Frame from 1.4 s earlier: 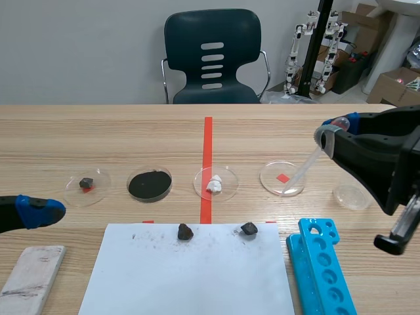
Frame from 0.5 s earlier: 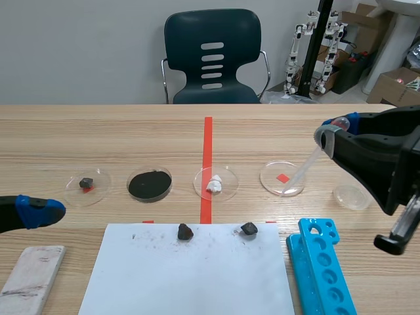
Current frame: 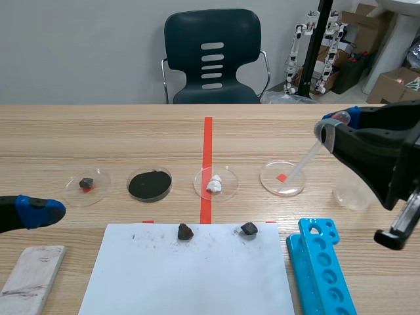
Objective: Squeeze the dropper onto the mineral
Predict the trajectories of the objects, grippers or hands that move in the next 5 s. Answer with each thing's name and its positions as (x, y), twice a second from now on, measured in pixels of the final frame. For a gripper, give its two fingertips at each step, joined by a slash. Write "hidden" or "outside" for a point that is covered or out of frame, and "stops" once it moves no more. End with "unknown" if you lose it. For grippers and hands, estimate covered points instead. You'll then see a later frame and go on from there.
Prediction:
clear plastic dropper: (316, 146) (306, 143) (296, 140) (280, 140) (276, 135) (270, 122) (250, 139) (233, 151) (232, 145) (226, 147) (224, 148)
robot's right gripper: (324, 128)/(329, 124) (330, 85)/(335, 81) (322, 99)/(327, 97) (283, 122)/(287, 120) (278, 115)/(282, 113) (270, 107)/(275, 105) (240, 120)/(243, 118) (232, 134)/(236, 132) (232, 129)/(236, 127) (225, 131)/(228, 129) (225, 131)/(228, 129)

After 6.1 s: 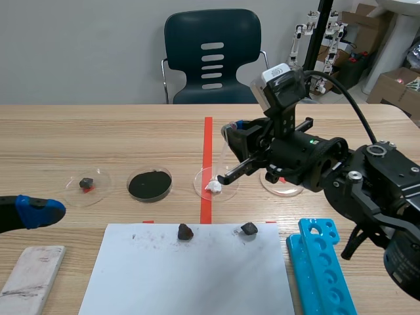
clear plastic dropper: (224, 148) (225, 149) (226, 149) (227, 149) (237, 135) (255, 132) (263, 132) stops
robot's right gripper: (226, 131)/(227, 130) (227, 132)/(229, 131) (227, 132)/(229, 131) (227, 132)/(229, 131) (228, 109)/(230, 108) (264, 111)/(265, 110) (265, 106)/(267, 105) stops

